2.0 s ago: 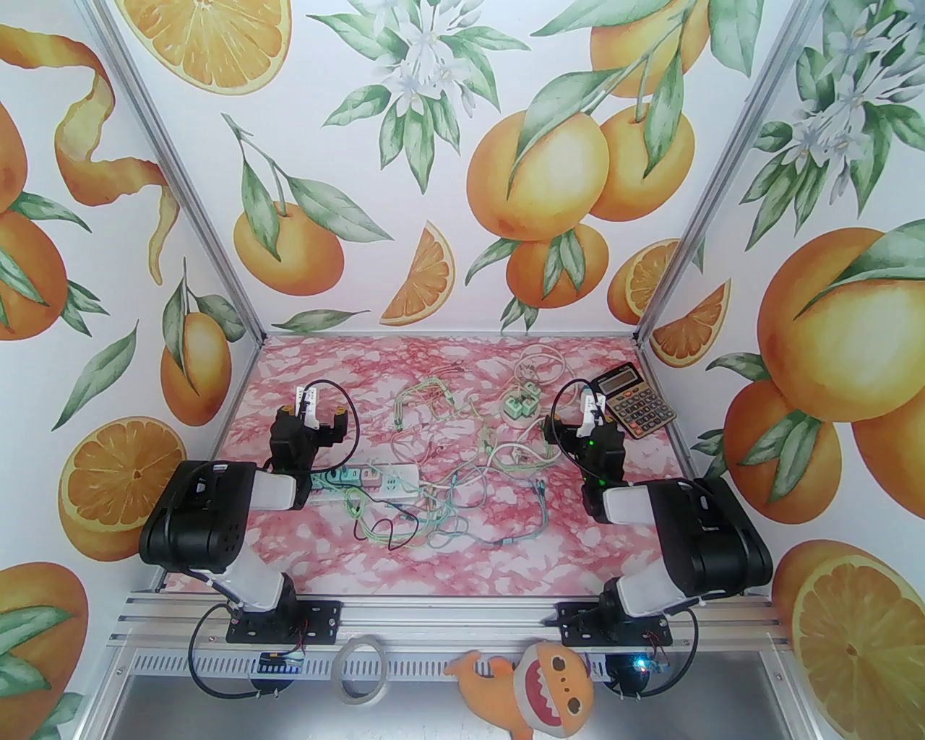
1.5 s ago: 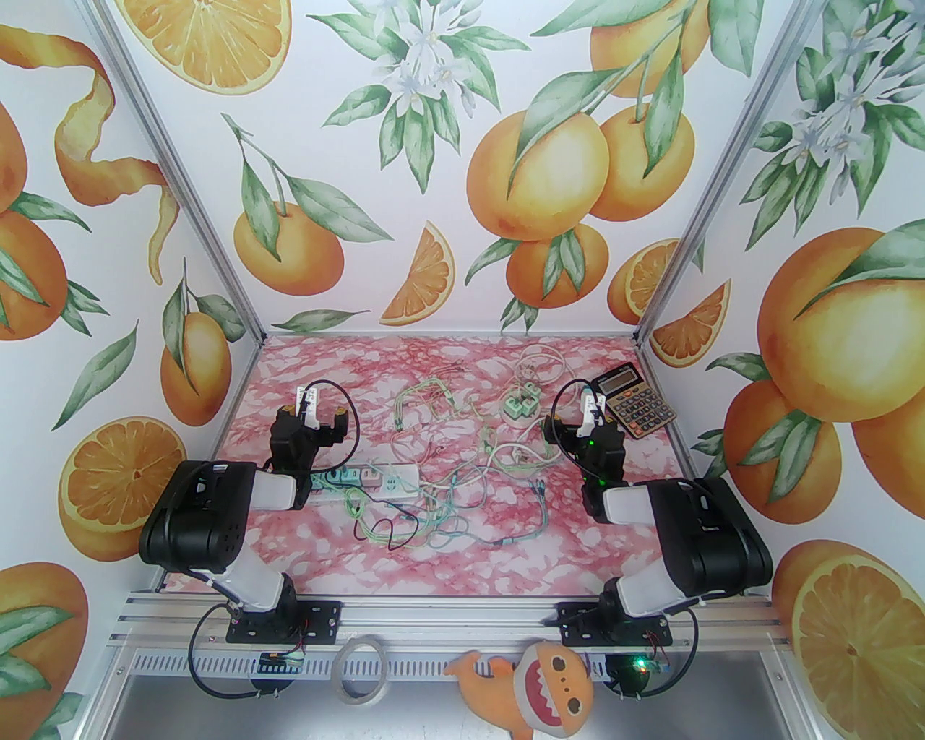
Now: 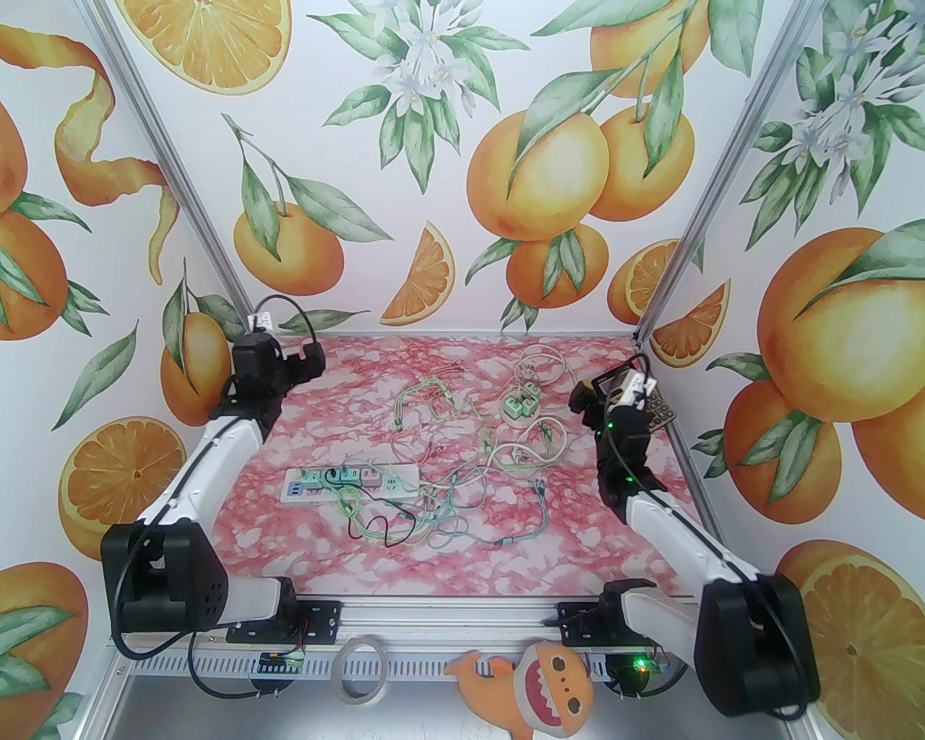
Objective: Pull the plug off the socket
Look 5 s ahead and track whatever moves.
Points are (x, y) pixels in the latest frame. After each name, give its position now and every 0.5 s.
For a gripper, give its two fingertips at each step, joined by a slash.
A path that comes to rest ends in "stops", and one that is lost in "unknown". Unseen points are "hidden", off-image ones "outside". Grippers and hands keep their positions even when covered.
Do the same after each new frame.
white power strip: (351, 484) (351, 484) (351, 484) (351, 484) (351, 484) (375, 482) (395, 481) (396, 481) (404, 474) (420, 450) (426, 441)
pink plug: (370, 477) (370, 477) (370, 477) (370, 477) (370, 477) (394, 478) (412, 481) (412, 481) (417, 476) (425, 457) (429, 448)
teal plug: (350, 476) (350, 476) (350, 476) (350, 476) (350, 476) (374, 474) (393, 474) (394, 473) (399, 465) (414, 441) (421, 432)
left gripper: (252, 316)/(269, 315) (265, 387)/(280, 386) (277, 457)/(292, 457) (266, 478)/(276, 471) (269, 493)/(277, 481) (299, 479)/(307, 468) (322, 463)/(331, 453) (323, 486)/(333, 475) (362, 486)/(370, 474) (379, 449)/(385, 437) (381, 429)/(386, 417)
right gripper: (630, 371)/(650, 379) (594, 364)/(613, 367) (558, 356)/(575, 356) (516, 364)/(532, 363) (506, 369)/(522, 366) (500, 372)/(515, 369) (489, 380)/(504, 374) (484, 377)/(498, 371) (477, 378)/(491, 372) (472, 378)/(486, 372) (452, 383)/(466, 375)

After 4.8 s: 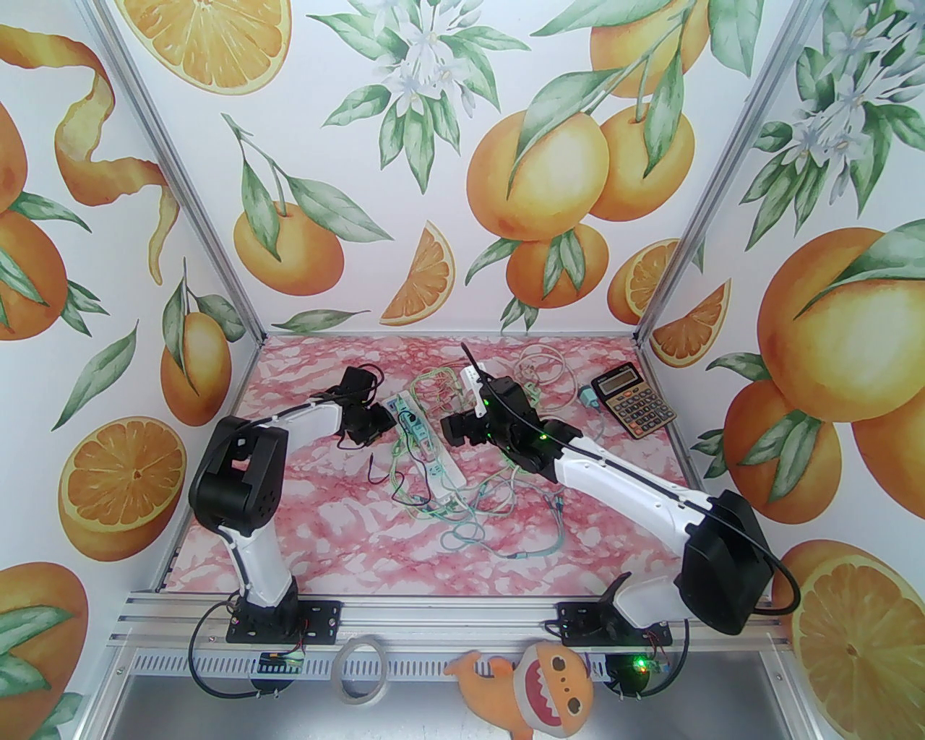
left gripper: (384, 431)/(390, 419) (375, 427)/(379, 414) (379, 440)/(382, 427) (369, 446)/(372, 433) (355, 440)/(359, 428) (377, 446)/(379, 434) (399, 452)/(399, 439) (409, 452)/(409, 439) stops
right gripper: (464, 374)/(478, 369) (435, 395)/(448, 385) (423, 411)/(436, 400) (419, 433)/(433, 422) (420, 451)/(435, 442) (421, 452)/(436, 443) (422, 452)/(436, 444) (425, 451)/(439, 442) (423, 452)/(438, 444) (428, 448)/(442, 439) (431, 449)/(445, 440)

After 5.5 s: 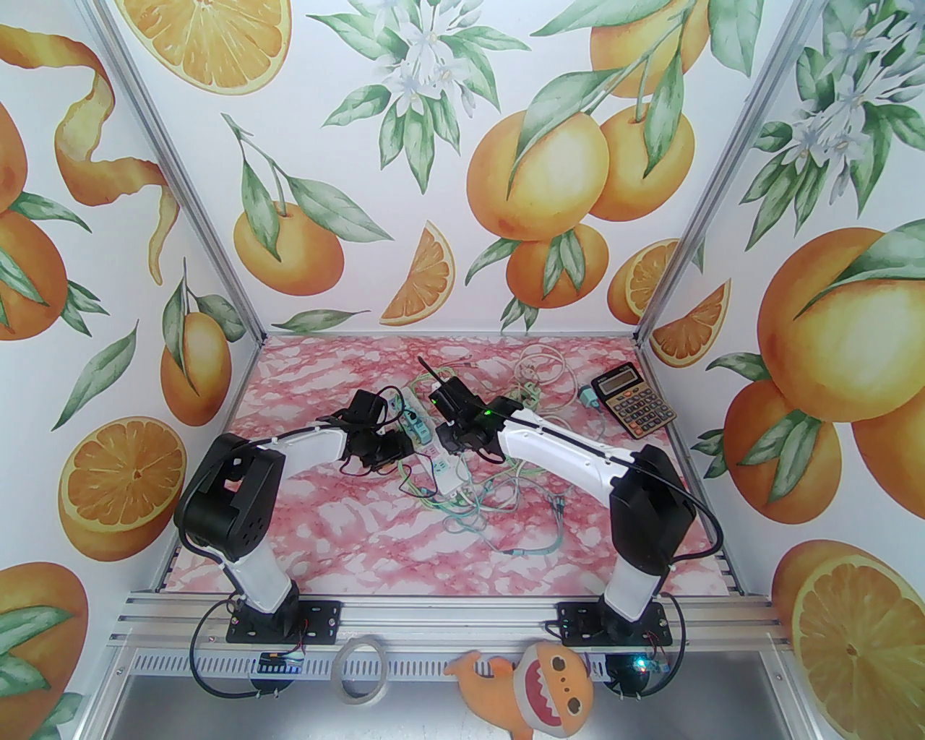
white power strip: (429, 439) (429, 439) (428, 439) (428, 439) (428, 439) (428, 439) (428, 439) (428, 439) (427, 439) (419, 438) (408, 436)
pink plug: (441, 445) (441, 447) (406, 474) (392, 485) (382, 494) stops
teal plug: (421, 431) (421, 431) hidden hidden (419, 431) (419, 431) (419, 431) (419, 431) (418, 431) (408, 430) (396, 429)
left gripper: (409, 452)/(409, 439) (389, 448)/(390, 435) (348, 435)/(351, 424) (331, 438)/(335, 427) (319, 441)/(324, 429) (341, 440)/(347, 427) (370, 434)/(374, 421) (377, 428)/(380, 415) stops
right gripper: (434, 449)/(448, 441) (434, 451)/(448, 442) (400, 477)/(413, 468) (387, 487)/(401, 479) (385, 484)/(400, 476) (423, 445)/(440, 435) (445, 430)/(460, 420) (433, 434)/(449, 424) (412, 436)/(429, 426) (401, 435)/(417, 426) (389, 434)/(405, 425)

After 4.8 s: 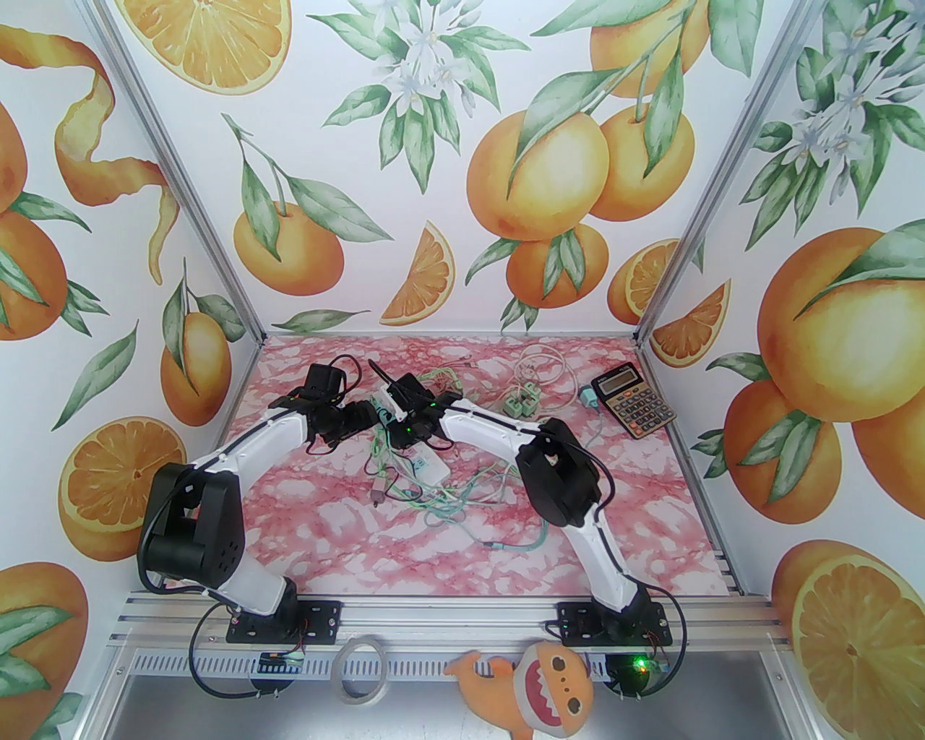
teal plug: (397, 429) (395, 429) (395, 429) (396, 428) (395, 428) (402, 420) (414, 412) (398, 429) (357, 477) (336, 501) (342, 505)
left gripper: (370, 424)/(373, 410) (376, 424)/(376, 410) (375, 422)/(374, 409) (373, 421)/(372, 408) (373, 420)/(371, 407) (374, 418)/(372, 406) (370, 418)/(369, 406) (346, 403)/(347, 391) (303, 405)/(308, 394) (285, 420)/(291, 409) (285, 425)/(291, 413)
right gripper: (390, 434)/(406, 425) (387, 434)/(403, 425) (388, 433)/(404, 424) (389, 432)/(404, 424) (388, 432)/(404, 424) (395, 424)/(410, 416) (408, 416)/(423, 408) (392, 434)/(406, 425) (351, 481)/(366, 472) (330, 505)/(344, 497) (336, 509)/(350, 501)

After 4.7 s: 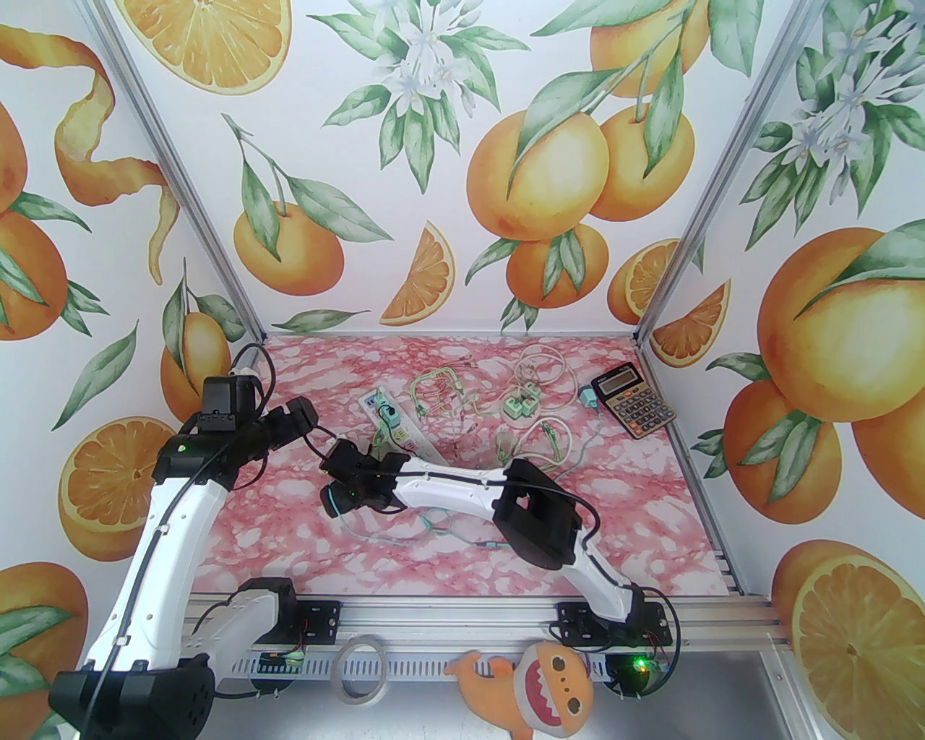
teal plug: (334, 501) (347, 507) (350, 509) (365, 503) (381, 498) stops
left gripper: (285, 425)/(291, 413) (285, 425)/(291, 413) (286, 426)/(292, 415) (290, 428)/(296, 416) (295, 429)/(300, 417) (301, 430)/(307, 418) (310, 431)/(315, 420) (318, 432)/(324, 421) (351, 421)/(366, 413) (376, 412)/(397, 406) (373, 410)/(395, 406)
right gripper: (328, 506)/(343, 497) (341, 512)/(356, 503) (344, 513)/(358, 504) (359, 508)/(375, 500) (374, 503)/(391, 496) (390, 491)/(407, 483) (407, 472)/(424, 464) (423, 454)/(441, 445) (435, 439)/(451, 429) (443, 429)/(457, 419) (441, 429)/(456, 419)

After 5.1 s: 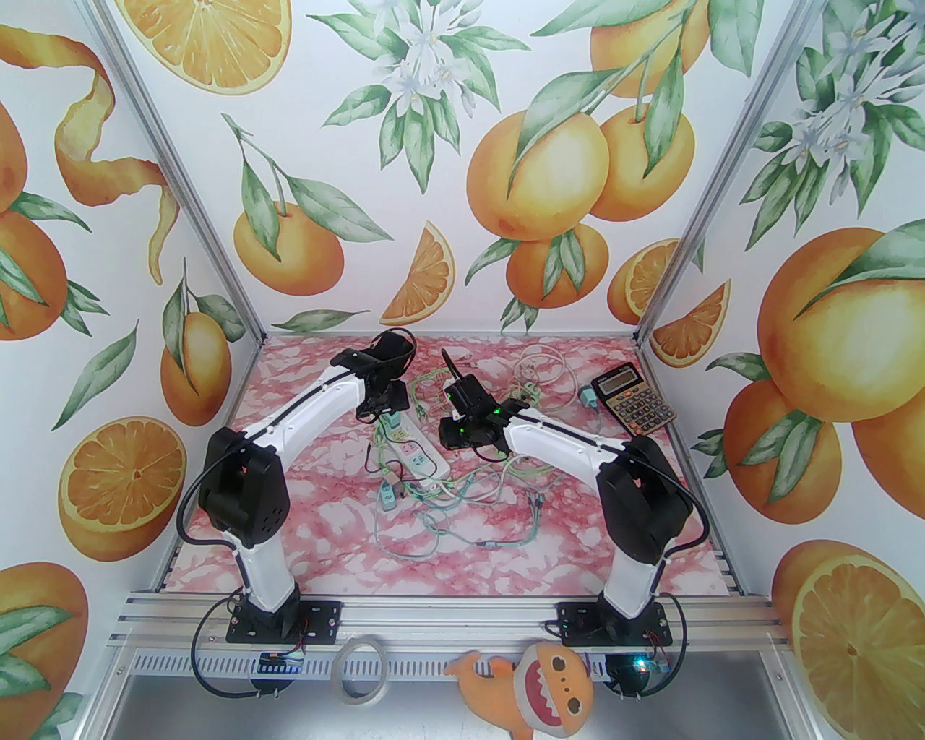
pink plug: (397, 489) (397, 489) (397, 489) (395, 489) (389, 491) (383, 493) (379, 494) stops
teal plug: (387, 496) (387, 496) (387, 496) (383, 500) (370, 510) (360, 519) stops
right gripper: (441, 429)/(455, 419) (441, 429)/(455, 419) (443, 433)/(457, 423) (437, 434)/(450, 424) (421, 432)/(429, 420) (406, 429)/(412, 416) (409, 421)/(415, 409) stops

